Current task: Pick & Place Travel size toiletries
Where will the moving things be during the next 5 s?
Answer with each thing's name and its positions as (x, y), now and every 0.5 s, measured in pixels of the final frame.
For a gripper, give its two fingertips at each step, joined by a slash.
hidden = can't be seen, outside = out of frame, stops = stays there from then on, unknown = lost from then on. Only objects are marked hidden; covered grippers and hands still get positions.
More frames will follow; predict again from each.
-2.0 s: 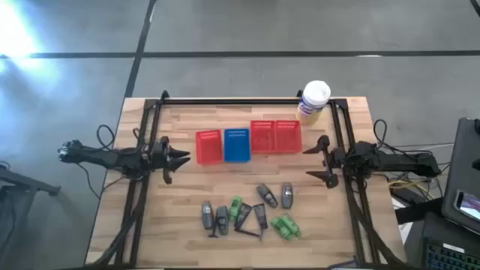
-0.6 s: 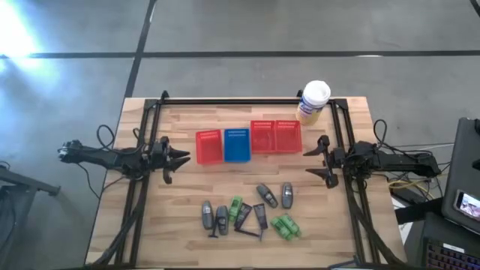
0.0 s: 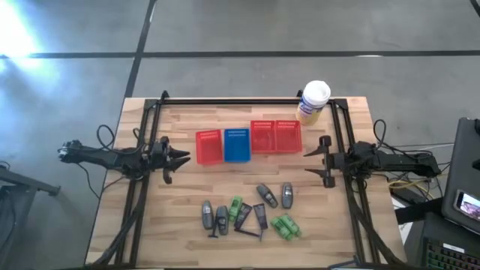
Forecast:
robot's right gripper: (304, 169)/(303, 157) (304, 154)/(304, 144) (305, 144)/(305, 140) (306, 142)/(304, 142) (305, 144)/(304, 141) (305, 143)/(304, 141) (305, 143)/(304, 141) (305, 143)/(305, 141) (309, 139)/(305, 139) (303, 149)/(297, 152) (296, 175)/(304, 176)

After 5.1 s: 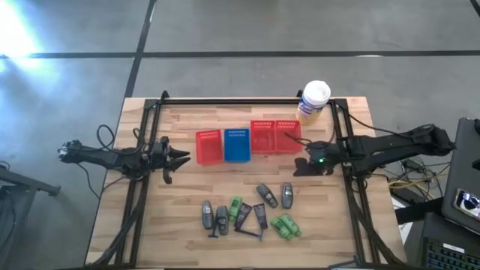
gray roll-on bottle: (287, 195) (287, 195) (290, 176) (293, 156) (295, 137) (293, 133) (290, 137) stops
gray roll-on bottle: (267, 196) (267, 196) (267, 196) (267, 196) (267, 196) (267, 196) (267, 196) (267, 196) (268, 196) (272, 189) (280, 166)
robot's right gripper: (293, 176)/(301, 176) (283, 199)/(297, 198) (281, 203)/(297, 200) (285, 198)/(294, 196) (289, 140)/(298, 140) (285, 138)/(294, 137) (280, 140)/(294, 137) (273, 172)/(286, 164) (260, 196)/(272, 184) (264, 197)/(271, 189) (279, 147)/(288, 145)

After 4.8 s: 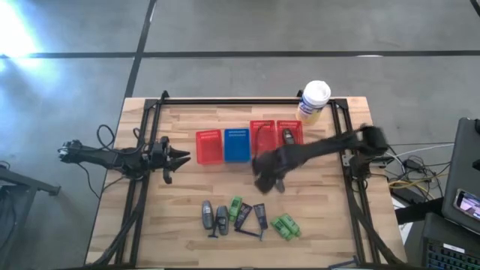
gray roll-on bottle: (276, 180) (285, 144) (284, 140) stops
green bottle: (291, 225) (291, 225) (291, 225) (291, 225) (291, 225) (291, 225) (294, 218) (269, 147) (258, 140) stops
robot's left gripper: (190, 155)/(190, 159) (190, 155)/(190, 159) (190, 155)/(190, 159) (190, 155)/(190, 159) (190, 155)/(190, 159) (190, 155)/(190, 159) (190, 155)/(190, 159) (190, 155)/(190, 159) (190, 155)/(190, 159) (184, 143)/(183, 144) (192, 170)/(193, 170)
robot's right gripper: (269, 178)/(277, 172) (280, 130)/(290, 130) (278, 133)/(290, 131) (284, 187)/(293, 178) (293, 224)/(304, 214) (287, 230)/(296, 218) (289, 218)/(292, 214) (261, 146)/(266, 145) (254, 137)/(264, 135) (256, 137)/(269, 133) (261, 139)/(274, 133)

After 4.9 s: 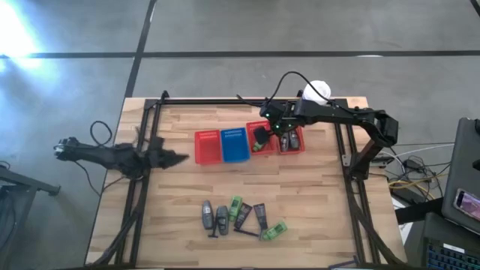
gray roll-on bottle: (208, 215) (208, 215) (208, 215) (208, 215) (207, 217) (204, 213) (203, 190) (198, 143) (203, 140) (207, 141) (212, 143)
robot's left gripper: (191, 160)/(191, 160) (195, 192)/(197, 193) (195, 205)/(203, 204) (201, 209)/(211, 208) (204, 215)/(214, 213) (200, 213)/(208, 213) (200, 187)/(207, 186) (195, 136)/(197, 134) (200, 133)/(202, 132) (205, 134)/(208, 134) (209, 134)/(211, 134)
robot's right gripper: (260, 138)/(273, 133) (263, 140)/(275, 133) (265, 142)/(275, 132) (266, 143)/(275, 131) (267, 145)/(276, 132) (268, 145)/(277, 132) (260, 141)/(267, 129) (240, 141)/(240, 134) (222, 147)/(219, 142) (213, 150)/(210, 145) (211, 150)/(209, 145)

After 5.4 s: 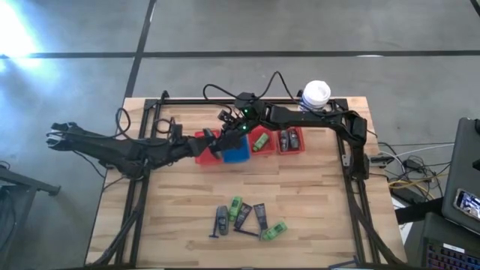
gray roll-on bottle: (213, 143) (241, 134) (275, 130) (286, 134) (288, 136) stops
robot's left gripper: (210, 136)/(213, 136) (208, 144)/(213, 147) (197, 148)/(206, 151) (196, 149)/(205, 152) (194, 164)/(202, 171) (197, 187)/(207, 193) (211, 218)/(223, 223) (219, 230)/(231, 234) (220, 224)/(232, 227) (213, 219)/(224, 222) (216, 213)/(227, 216)
robot's right gripper: (211, 150)/(211, 148) (233, 142)/(236, 138) (280, 134)/(287, 131) (280, 141)/(291, 138) (274, 144)/(289, 139) (280, 164)/(294, 159) (288, 176)/(302, 166) (290, 180)/(302, 169) stops

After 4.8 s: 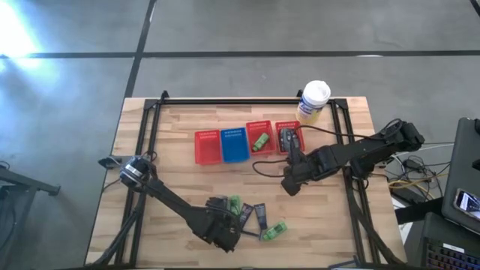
gray roll-on bottle: hidden hidden hidden hidden (227, 205) (236, 195) (237, 192) (241, 188) stops
robot's left gripper: (215, 216)/(226, 219) (214, 210)/(225, 213) (211, 210)/(222, 214) (213, 210)/(221, 214) (223, 199)/(228, 208) (237, 187)/(240, 197) (237, 186)/(240, 195) (239, 184)/(243, 194) (242, 185)/(246, 194) stops
robot's right gripper: (291, 179)/(301, 169) (290, 180)/(302, 168) (290, 179)/(302, 168) (287, 181)/(296, 171) (258, 185)/(264, 180) (247, 190)/(254, 184) stops

